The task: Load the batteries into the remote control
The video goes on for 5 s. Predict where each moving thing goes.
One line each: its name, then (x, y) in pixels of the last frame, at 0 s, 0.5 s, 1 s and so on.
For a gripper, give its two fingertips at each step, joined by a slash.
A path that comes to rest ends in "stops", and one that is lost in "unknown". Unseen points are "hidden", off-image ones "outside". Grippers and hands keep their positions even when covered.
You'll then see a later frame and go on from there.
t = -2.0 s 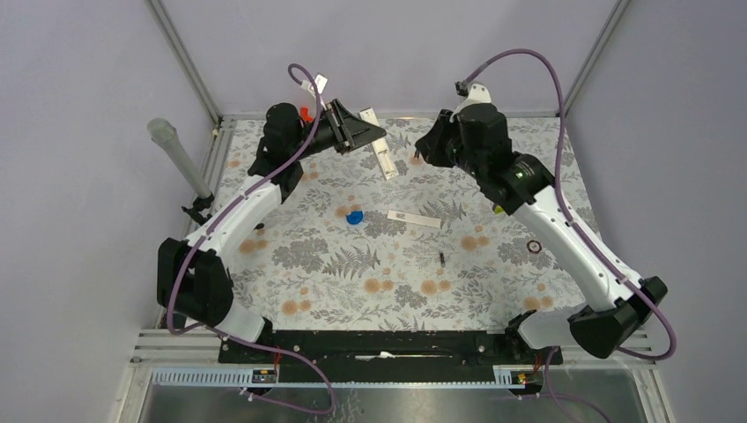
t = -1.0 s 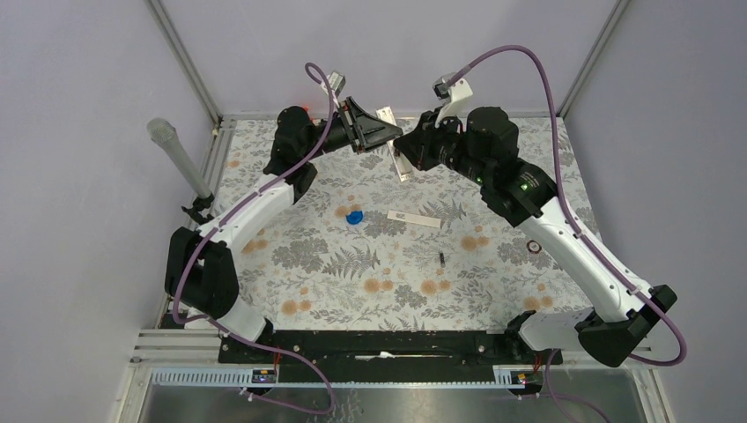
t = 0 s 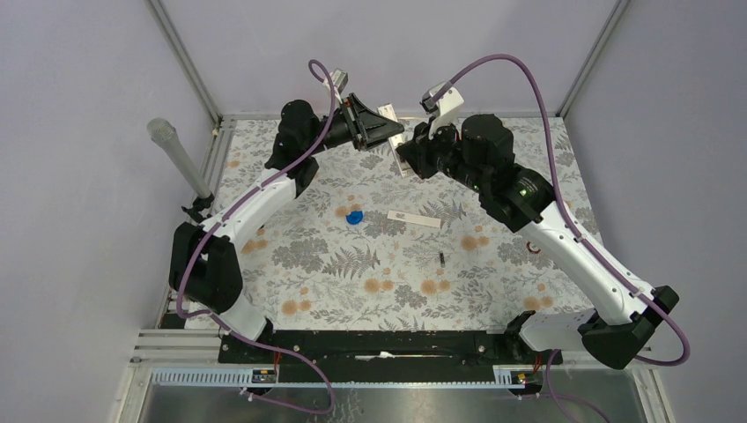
white remote control: (396, 140) (395, 139) (394, 138) (392, 136) (388, 129) (385, 123) (382, 122) (383, 121) (384, 120) (384, 120) (363, 125)
small black battery: (400, 159) (400, 161) hidden hidden hidden (393, 141) (391, 141) (391, 141) (392, 141) (392, 141) (372, 143)
robot's left gripper: (402, 129)/(403, 126) (401, 128)/(402, 125) (400, 127)/(401, 124) (395, 125)/(396, 122) (388, 118)/(389, 115) (385, 109)/(386, 106) (385, 108)/(386, 105) (387, 107)/(388, 106) (387, 108)/(388, 106) (386, 106)/(387, 103) (361, 115)/(363, 112)
robot's right gripper: (399, 147)/(401, 146) (397, 150)/(399, 149) (391, 152)/(396, 149) (386, 145)/(405, 136) (390, 134)/(420, 134) (382, 135)/(399, 153) (381, 125)/(390, 145) (383, 125)/(389, 144) (383, 128)/(388, 144) (382, 127)/(386, 141) (410, 147)/(428, 159)

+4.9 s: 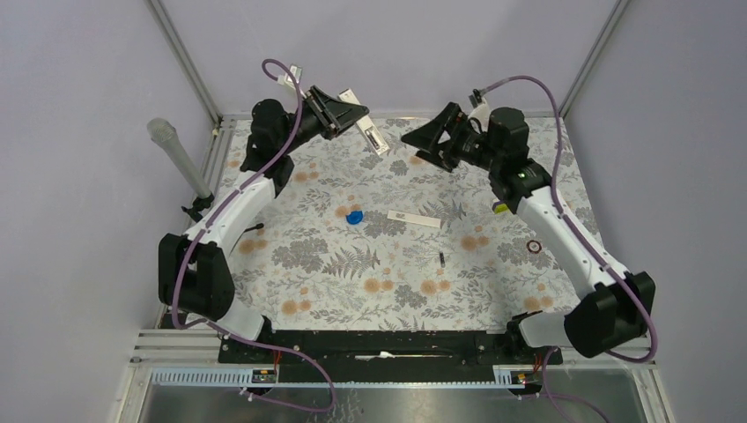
white remote control: (364, 123) (356, 142) (353, 153) (353, 154) (351, 156) (356, 163) (384, 187) (393, 189) (398, 190) (398, 191) (397, 185)
small black battery: (373, 140) (364, 161) (360, 172) (360, 173) (358, 175) (362, 182) (386, 204) (395, 206) stops
small black battery: (442, 258) (442, 258) (442, 258) (442, 258) (442, 257) (439, 245) (421, 208) (413, 210) (406, 210) stops
robot's left gripper: (366, 111)/(368, 108) (354, 135)/(357, 133) (352, 141)/(355, 139) (352, 143)/(355, 141) (352, 144)/(355, 142) (355, 150)/(358, 148) (388, 182)/(391, 179) (401, 182)/(404, 179) stops
robot's right gripper: (403, 138)/(417, 151) (438, 235)/(464, 239) (443, 258)/(458, 260) (444, 260)/(449, 260) (441, 258)/(448, 258) (440, 250)/(442, 250) (419, 207)/(421, 207) (412, 208)/(413, 208) (407, 212)/(410, 212) (404, 213)/(409, 213) (397, 207)/(410, 207)

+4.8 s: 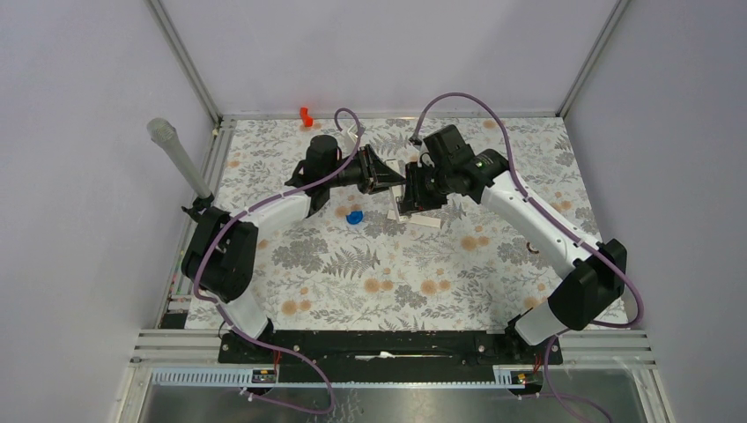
white remote control: (398, 192) (396, 170) (395, 149) (392, 135) (390, 136) stops
small black battery: (399, 208) hidden hidden hidden hidden hidden hidden (393, 146) stops
small black battery: (403, 208) hidden hidden hidden hidden hidden hidden (396, 145) stops
robot's left gripper: (402, 183)/(405, 180) (402, 169)/(404, 165) (401, 133)/(399, 127) (395, 124)/(391, 116) stops
robot's right gripper: (402, 211)/(409, 210) (391, 185)/(417, 185) (404, 146)/(429, 149) (398, 138)/(421, 143) (395, 137)/(412, 144) (394, 140)/(406, 146) (388, 140)/(405, 149) (399, 131)/(410, 140) (399, 135)/(405, 141) stops

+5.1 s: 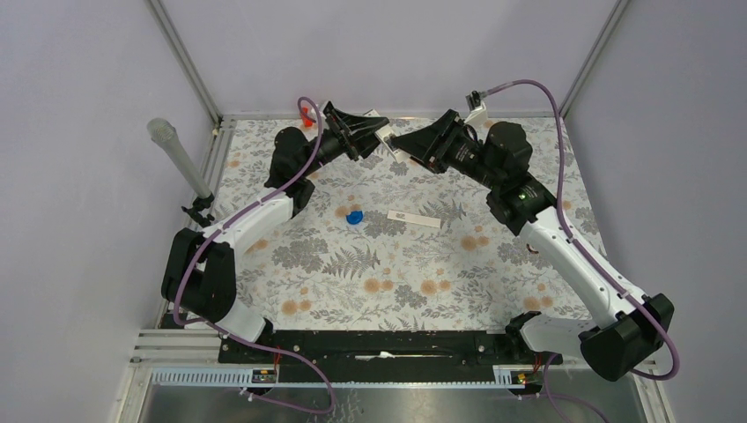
white remote control: (386, 137) (385, 136) (378, 135) (376, 138) (371, 146) (359, 154) (355, 163) (364, 193) (377, 225) (384, 245) (385, 247)
small black battery: (392, 147) (392, 148) (385, 150) (382, 155) (378, 163) hidden hidden hidden hidden hidden hidden
small black battery: (396, 146) (396, 147) (389, 148) (386, 153) (381, 162) hidden hidden hidden hidden hidden hidden
robot's left gripper: (391, 127)/(388, 119) (390, 126)/(388, 119) (386, 129)/(385, 123) (379, 125)/(379, 122) (377, 133)/(378, 130) (360, 148)/(364, 144) (352, 157)/(360, 150) (295, 165)/(317, 146) (294, 196)/(315, 178) (302, 215)/(321, 199) (315, 214)/(328, 200)
robot's right gripper: (394, 139)/(399, 145) (393, 142)/(396, 147) (396, 138)/(405, 152) (390, 152)/(396, 157) (388, 158)/(398, 162) (358, 178)/(378, 166) (357, 180)/(364, 174) (370, 212)/(377, 206) (383, 251)/(389, 244) (397, 262)/(405, 248) (391, 258)/(405, 242)

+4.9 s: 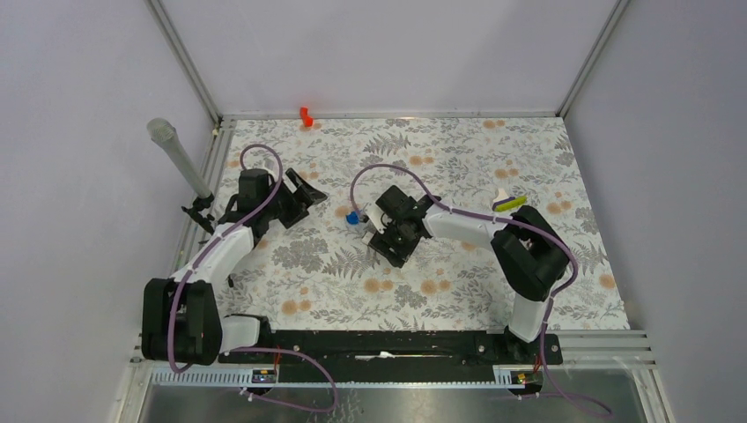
white battery cover: hidden (414, 219) (414, 219) (414, 219) (414, 219) (414, 219) (414, 219) (413, 219) (411, 223) (408, 232) (403, 244)
robot's left gripper: (309, 212)/(325, 196) (342, 226)/(349, 220) (354, 228)/(357, 225) (364, 233)/(365, 232) (358, 242)/(359, 241) (352, 217)/(361, 211) (369, 215)/(382, 207) (385, 213)/(394, 207) (386, 214)/(394, 209) (384, 222)/(391, 217) (374, 243)/(382, 238)
robot's right gripper: (394, 264)/(406, 246) (404, 243)/(420, 236) (407, 260)/(423, 256) (399, 261)/(416, 260) (399, 251)/(417, 250) (425, 224)/(448, 227) (428, 217)/(450, 222) (422, 214)/(439, 219) (424, 216)/(438, 222) (425, 222)/(437, 228) (416, 239)/(430, 243)

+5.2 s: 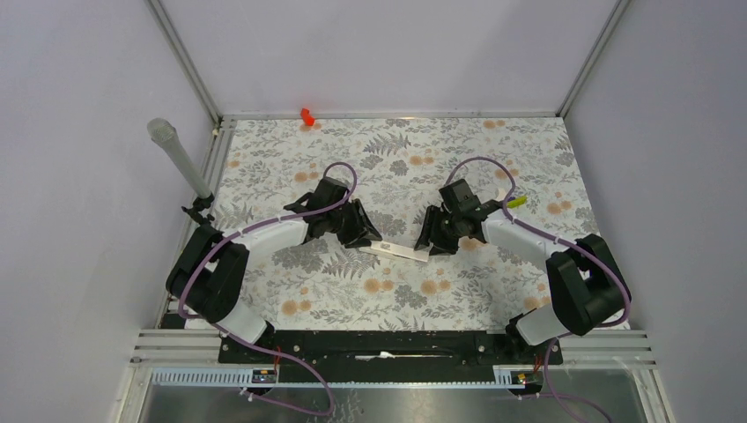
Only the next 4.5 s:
robot's left gripper: (373, 243)/(381, 238) (372, 244)/(380, 239) (371, 244)/(378, 240) (370, 246)/(377, 242) (369, 246)/(375, 243) (369, 246)/(373, 244) (369, 245)/(373, 244) (369, 245)/(373, 244) (368, 244)/(372, 242) (356, 218)/(376, 210)
robot's right gripper: (415, 248)/(428, 252) (414, 247)/(427, 251) (412, 246)/(426, 250) (413, 247)/(429, 252) (414, 252)/(432, 259) (413, 247)/(430, 257) (413, 249)/(423, 256) (416, 246)/(424, 251) (417, 244)/(417, 244) (421, 237)/(421, 237)

